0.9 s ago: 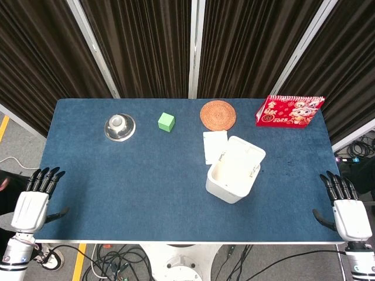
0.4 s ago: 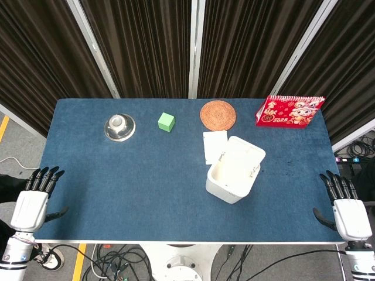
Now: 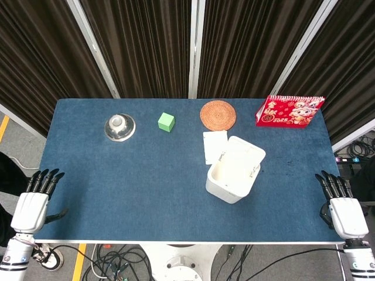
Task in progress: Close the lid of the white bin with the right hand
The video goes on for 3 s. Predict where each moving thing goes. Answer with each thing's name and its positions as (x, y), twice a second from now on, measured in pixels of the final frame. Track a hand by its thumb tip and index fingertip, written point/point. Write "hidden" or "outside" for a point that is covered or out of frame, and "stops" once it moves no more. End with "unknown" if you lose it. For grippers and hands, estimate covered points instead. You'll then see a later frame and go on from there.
right robot hand: (325, 205)/(315, 174) (311, 184)/(295, 155) (291, 172)/(272, 147) (276, 177)/(255, 153) (267, 189)/(243, 167) (259, 195)/(234, 175) (257, 195)/(233, 176)

